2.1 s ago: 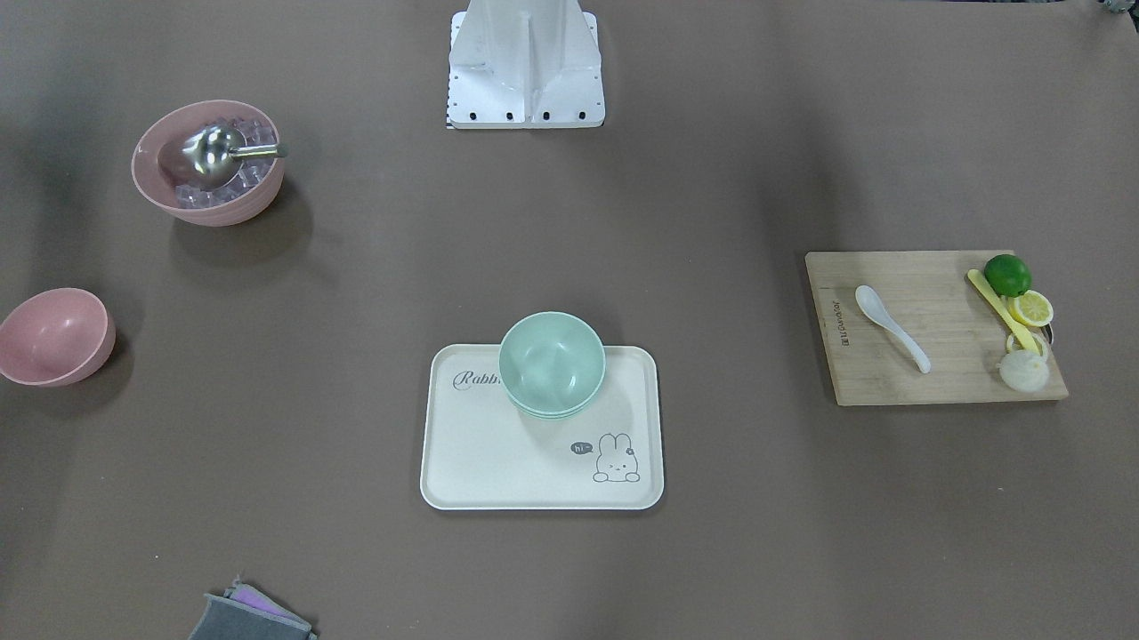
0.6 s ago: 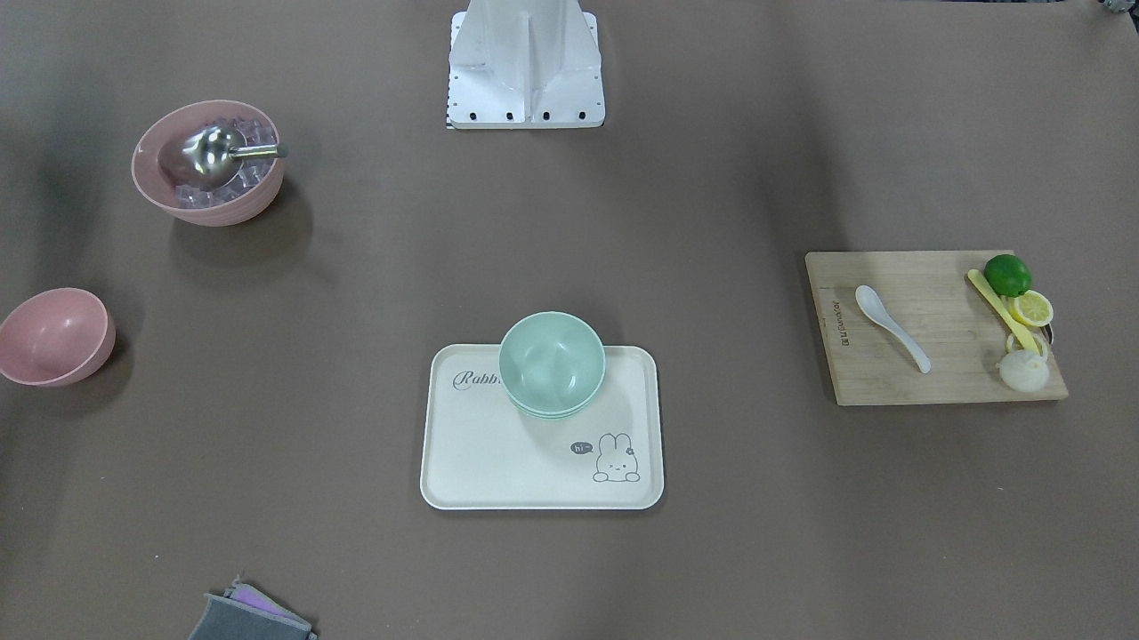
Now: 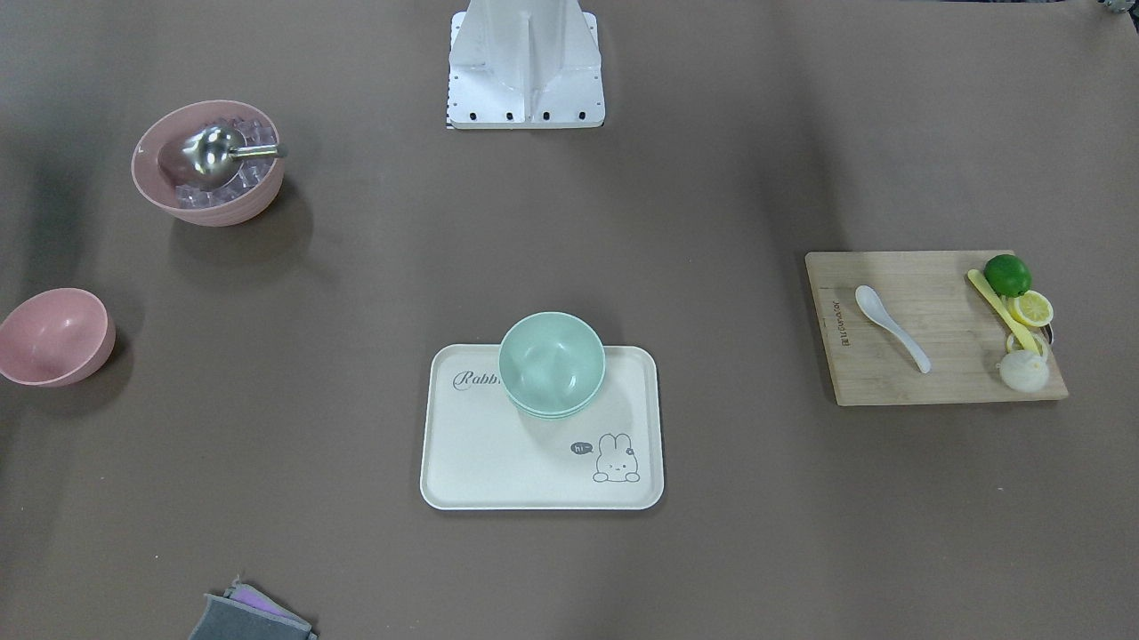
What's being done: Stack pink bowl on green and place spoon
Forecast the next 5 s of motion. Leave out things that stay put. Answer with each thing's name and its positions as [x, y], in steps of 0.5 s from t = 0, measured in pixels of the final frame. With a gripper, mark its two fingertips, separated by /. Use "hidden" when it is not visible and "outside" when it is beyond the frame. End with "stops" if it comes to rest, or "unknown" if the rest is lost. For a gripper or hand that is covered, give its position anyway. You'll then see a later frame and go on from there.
small pink bowl: [55, 338] [55, 338] [55, 338] [66, 345] [131, 363] [289, 384] [443, 359] [554, 344] [550, 353] stops
robot's left gripper: outside outside outside outside outside/[1129, 209] [1088, 242]/[1036, 245] [1056, 256]/[1004, 261] [1052, 258]/[1000, 263] [1045, 269]/[993, 276] [969, 304]/[919, 321] [913, 321]/[872, 338]
robot's right gripper: outside [14, 325]/outside [23, 351]/outside [22, 352]/[14, 353] [64, 367]/[61, 368] [270, 376]/[267, 375] [469, 332]/[465, 331] [508, 327]/[505, 326] [507, 330]/[502, 329] [519, 349]/[460, 330] [477, 349]/[411, 328]

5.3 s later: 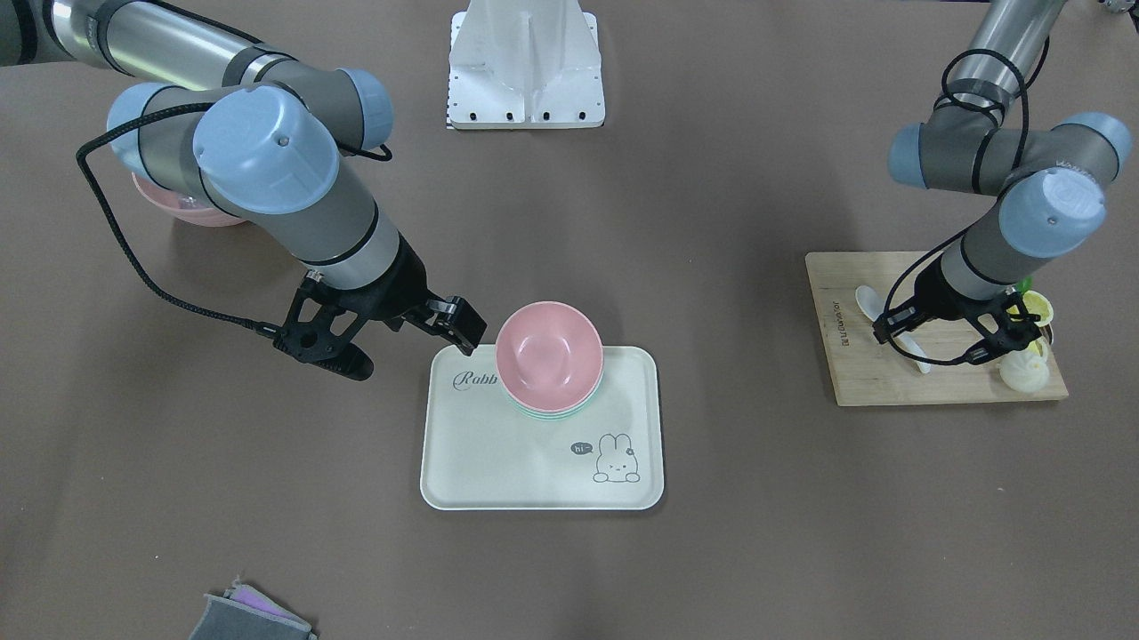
white spoon: [890, 325] [809, 328] [728, 330] [647, 332] [618, 348] [593, 364] [568, 381] stops
robot's left gripper: [907, 327]/[878, 339] [892, 336]/[882, 340] [809, 349]/[800, 353] [663, 341]/[652, 346] [582, 356]/[569, 361] [606, 339]/[566, 354] [822, 267]/[754, 278] [1084, 236]/[1003, 229] outside outside outside
robot's right gripper: [468, 346]/[403, 325] [449, 349]/[384, 328] [322, 349]/[257, 329] [119, 318]/[49, 313] [65, 297]/outside [55, 290]/outside [1, 298]/outside outside outside outside outside

